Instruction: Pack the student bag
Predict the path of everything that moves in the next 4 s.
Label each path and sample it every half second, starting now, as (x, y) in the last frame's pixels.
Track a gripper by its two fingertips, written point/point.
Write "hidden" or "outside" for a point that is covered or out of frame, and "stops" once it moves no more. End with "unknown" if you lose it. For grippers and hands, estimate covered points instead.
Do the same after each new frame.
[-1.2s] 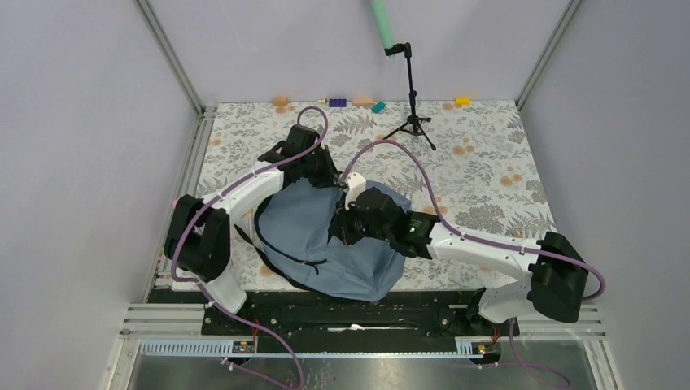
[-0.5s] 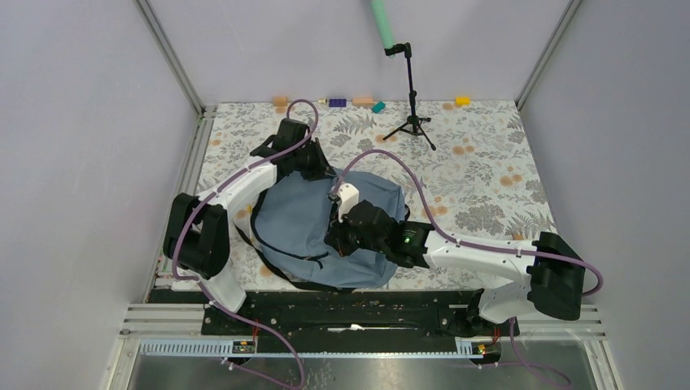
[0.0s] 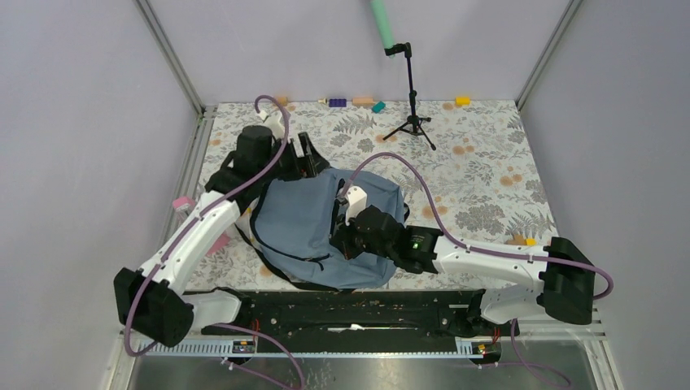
robot's left gripper: (307, 167)/(329, 164) (321, 214)/(338, 214) (342, 220)/(342, 220) (344, 215)/(344, 215) (341, 214)/(341, 214) (322, 177)/(348, 179) (255, 174)/(284, 167) (200, 177)/(236, 167) (205, 193)/(239, 183)
robot's right gripper: (330, 241)/(330, 241) (331, 243)/(331, 243) (337, 242)/(337, 242) (347, 245)/(347, 245) (332, 250)/(332, 250) (342, 246)/(368, 228) (428, 205)/(458, 209) (481, 190)/(516, 200) (488, 196)/(522, 206)

